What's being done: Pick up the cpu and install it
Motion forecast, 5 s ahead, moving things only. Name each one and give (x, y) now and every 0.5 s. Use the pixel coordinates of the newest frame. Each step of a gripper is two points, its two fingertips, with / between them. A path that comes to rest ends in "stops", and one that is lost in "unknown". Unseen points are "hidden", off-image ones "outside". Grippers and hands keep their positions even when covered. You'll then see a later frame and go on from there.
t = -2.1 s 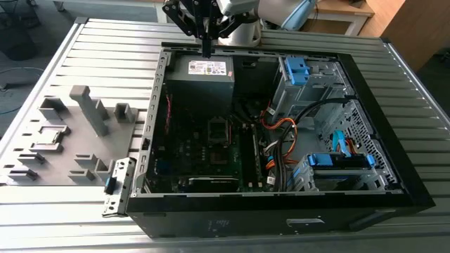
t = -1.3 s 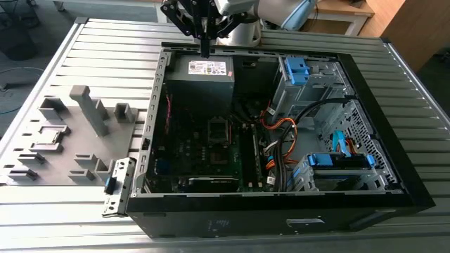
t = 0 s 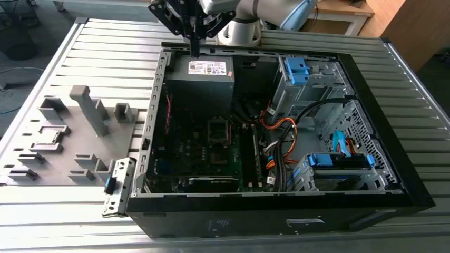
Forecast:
gripper: (198, 54)/(197, 54) (193, 54)/(192, 54) (188, 54)/(188, 54) (184, 54)/(184, 53) (179, 53)/(178, 53) (172, 53)/(172, 53) (165, 53)/(164, 53) (157, 53)/(157, 53) stops

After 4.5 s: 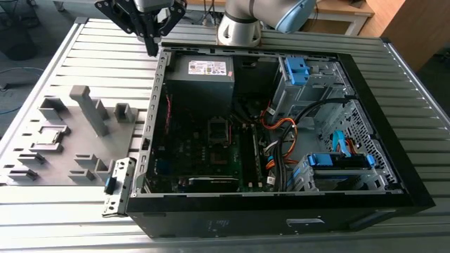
gripper: (155, 53)/(155, 53) (155, 53)/(155, 53) (152, 53)/(152, 52) (145, 52)/(145, 52) (133, 52)/(133, 52) (120, 53)/(119, 53) (106, 53)/(106, 53) (93, 53)/(93, 53) (80, 54)/(79, 54) (68, 55)/(67, 55) (59, 58)/(58, 58)

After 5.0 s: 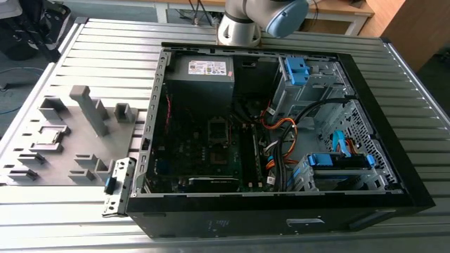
gripper: (59, 58)/(58, 58) (52, 61)/(52, 61) (46, 64)/(46, 64) (40, 67)/(40, 67) (39, 68)/(39, 68) (39, 68)/(38, 68) (37, 71)/(37, 71) (35, 77)/(34, 77) (34, 84)/(34, 84) (34, 88)/(34, 88) (34, 88)/(34, 88)

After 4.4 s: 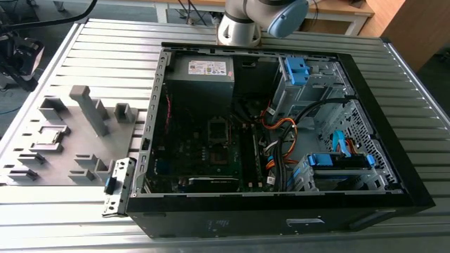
gripper: (34, 87)/(34, 87) (34, 88)/(34, 88) (34, 88)/(33, 88) (33, 88)/(33, 88) (33, 89)/(33, 89) (31, 90)/(31, 90) (31, 93)/(30, 93) (30, 97)/(29, 97) (29, 100)/(29, 100) (29, 103)/(28, 103) (28, 105)/(28, 105)

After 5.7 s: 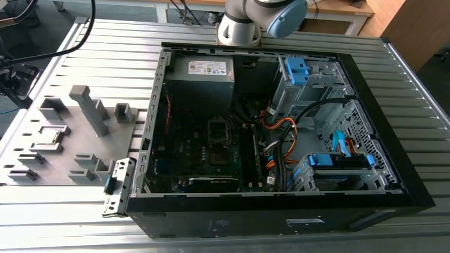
gripper: (28, 105)/(28, 105) (30, 107)/(30, 107) (32, 109)/(32, 109) (33, 111)/(32, 111) (34, 113)/(34, 113) (35, 116)/(35, 116) (36, 119)/(36, 119) (36, 123)/(36, 123) (38, 127)/(38, 127) (42, 130)/(41, 130) (44, 132)/(44, 131)

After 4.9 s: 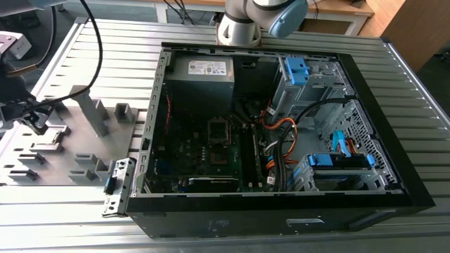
gripper: (44, 131)/(44, 131) (45, 132)/(45, 132) (44, 132)/(44, 132) (46, 134)/(45, 134) (46, 134)/(46, 134) (46, 134)/(46, 134) (46, 134)/(46, 134) (49, 134)/(44, 134) (53, 135)/(39, 133) (57, 135)/(34, 132) (59, 136)/(36, 134)

